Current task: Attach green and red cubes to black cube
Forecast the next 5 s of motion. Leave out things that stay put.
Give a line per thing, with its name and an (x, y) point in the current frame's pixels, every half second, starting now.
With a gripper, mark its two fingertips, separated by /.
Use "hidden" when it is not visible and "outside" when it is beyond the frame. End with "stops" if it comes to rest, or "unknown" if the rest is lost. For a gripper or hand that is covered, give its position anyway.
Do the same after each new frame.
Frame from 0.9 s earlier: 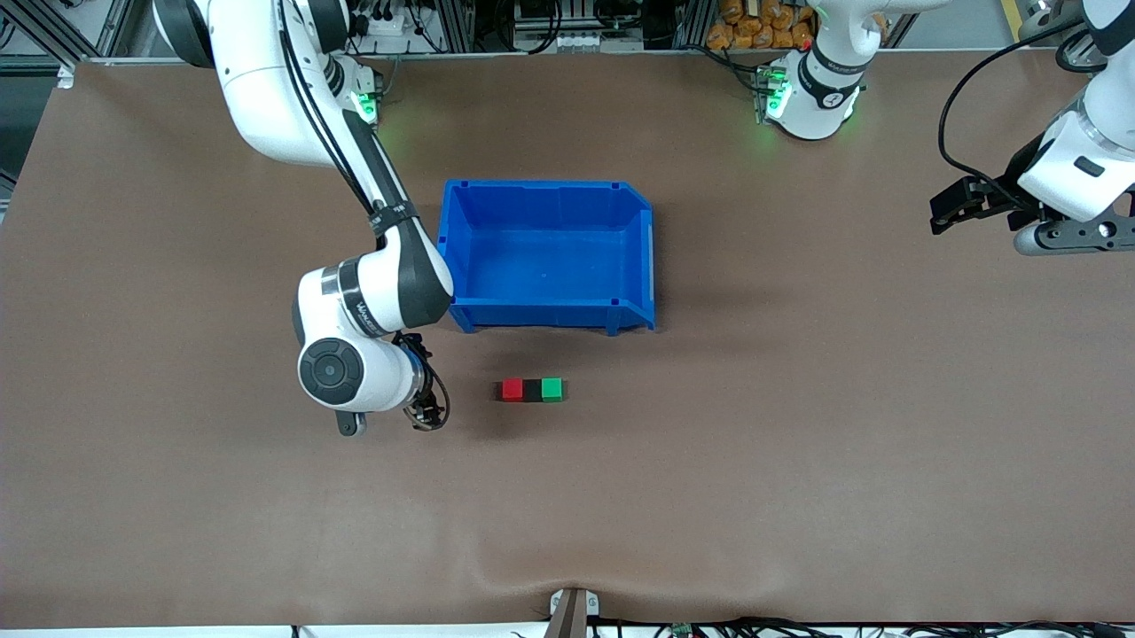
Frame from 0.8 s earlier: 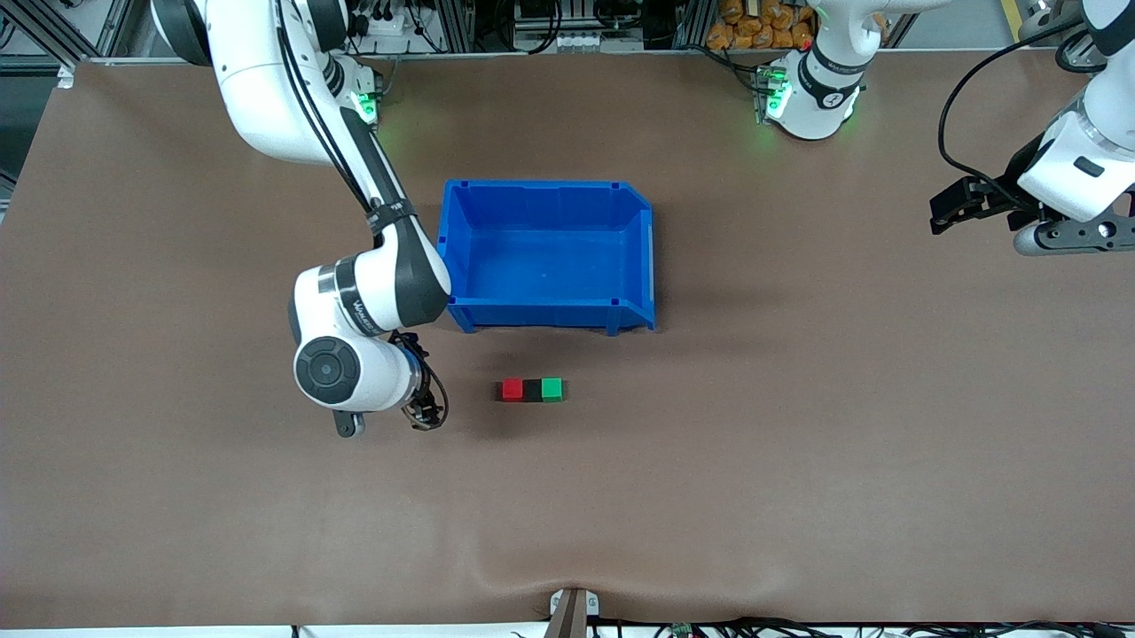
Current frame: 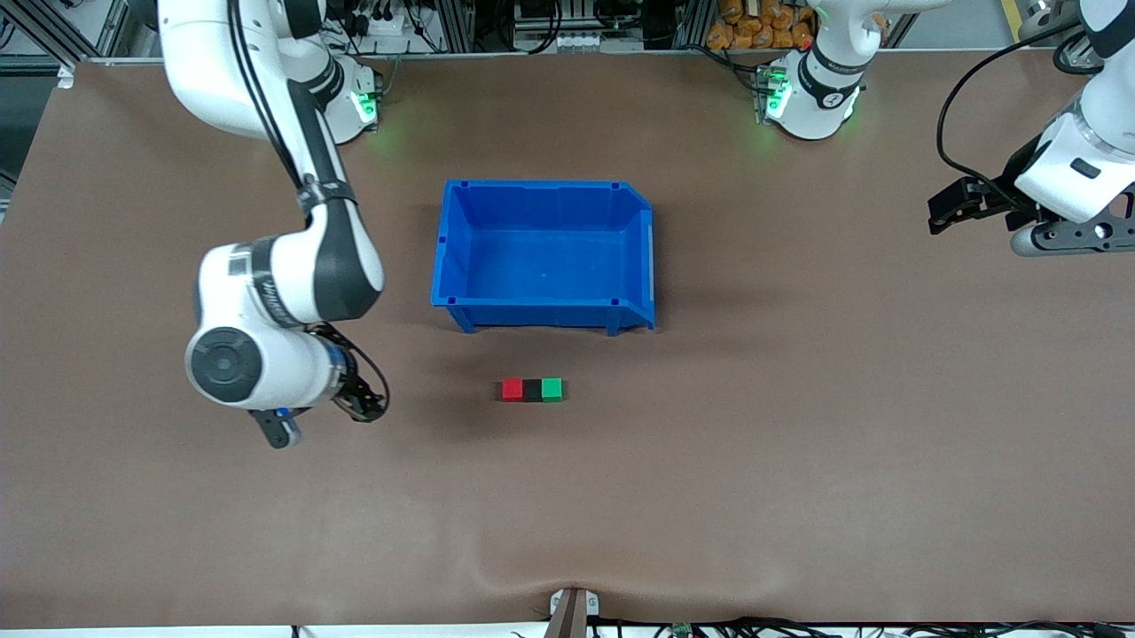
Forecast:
left gripper: (383, 406)/(372, 418) (348, 397)/(337, 409) (293, 382)/(280, 401) (254, 362)/(240, 381) (231, 349)/(217, 366) (171, 330)/(160, 343) (108, 298)/(99, 312) (48, 249)/(41, 265) (65, 218)/(59, 234) (86, 198)/(80, 214) (87, 191)/(81, 207)

